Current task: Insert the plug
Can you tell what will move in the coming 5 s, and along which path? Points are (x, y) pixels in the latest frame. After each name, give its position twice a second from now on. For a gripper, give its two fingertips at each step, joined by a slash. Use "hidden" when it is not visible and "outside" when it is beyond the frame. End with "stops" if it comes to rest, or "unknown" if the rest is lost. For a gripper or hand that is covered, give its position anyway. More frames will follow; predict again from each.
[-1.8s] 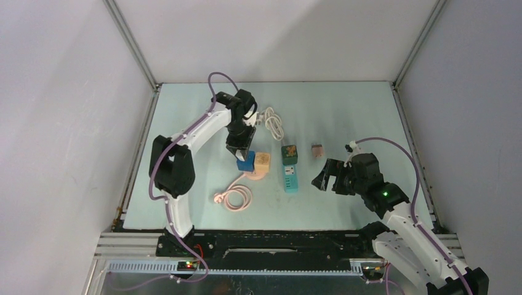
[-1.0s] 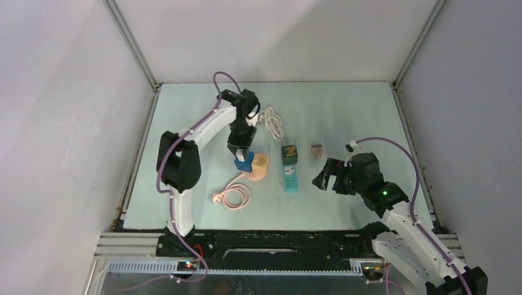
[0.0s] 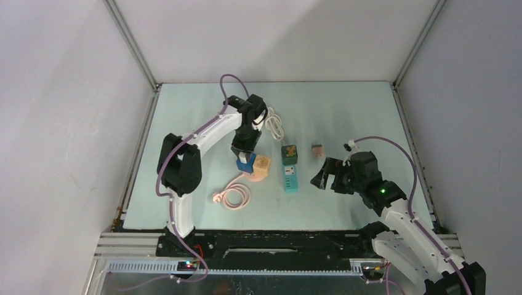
pink charger plug: (317, 151) (317, 151) (317, 151) (317, 151) (319, 151) (320, 153) (317, 157) hidden hidden hidden (276, 188)
robot's left gripper: (242, 161)/(248, 163) (238, 142)/(260, 150) (210, 139)/(234, 145) (210, 156)/(233, 161) (207, 157)/(229, 160) (208, 156)/(229, 159) (210, 157)/(231, 159) (241, 167)/(254, 163) (269, 190)/(280, 187) (284, 194)/(286, 193) (276, 181)/(280, 181)
robot's right gripper: (312, 181)/(331, 184) (313, 180)/(333, 183) (320, 173)/(342, 176) (318, 169)/(340, 169) (311, 151)/(329, 151) (315, 151)/(324, 150) (320, 146)/(329, 145) (292, 185)/(299, 178) (277, 197)/(282, 188) (277, 196)/(282, 187) (283, 186)/(300, 169)

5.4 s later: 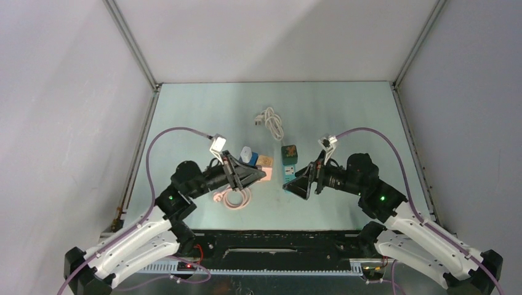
pink charger plug: (266, 174) (264, 176) (263, 176) (265, 174) (290, 170) (300, 169) (299, 168) stops
robot's left gripper: (263, 170)/(265, 172) (263, 171)/(262, 175) (263, 172)/(263, 176) (264, 169)/(264, 182) (230, 161)/(249, 167) (189, 162)/(215, 167) (181, 162)/(207, 164) stops
robot's right gripper: (283, 185)/(294, 174) (270, 184)/(272, 174) (265, 181)/(265, 175) (265, 178)/(266, 176) (293, 170)/(297, 169) (302, 174)/(307, 173) (298, 166)/(303, 166) (294, 168)/(299, 167) stops

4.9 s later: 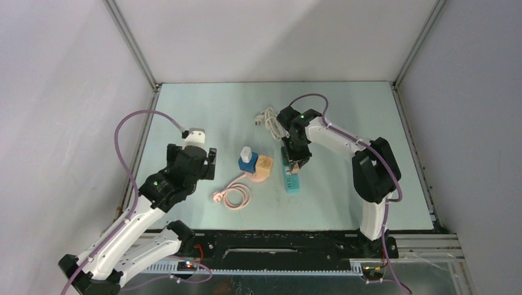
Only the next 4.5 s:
robot's left gripper: (180, 161)/(207, 163) (181, 161)/(208, 163) (181, 161)/(207, 163) (180, 161)/(207, 163) (181, 161)/(208, 163) (186, 160)/(212, 164) (190, 159)/(216, 159) (166, 161)/(189, 152) (168, 153)/(191, 148) (167, 150)/(189, 144)
robot's right gripper: (293, 169)/(298, 168) (293, 171)/(298, 170) (293, 171)/(298, 170) (292, 171)/(297, 170) (290, 182)/(311, 173) (315, 172)/(338, 169) (332, 162)/(356, 164) (344, 158)/(368, 161) (345, 149)/(368, 150) (348, 142)/(370, 143)

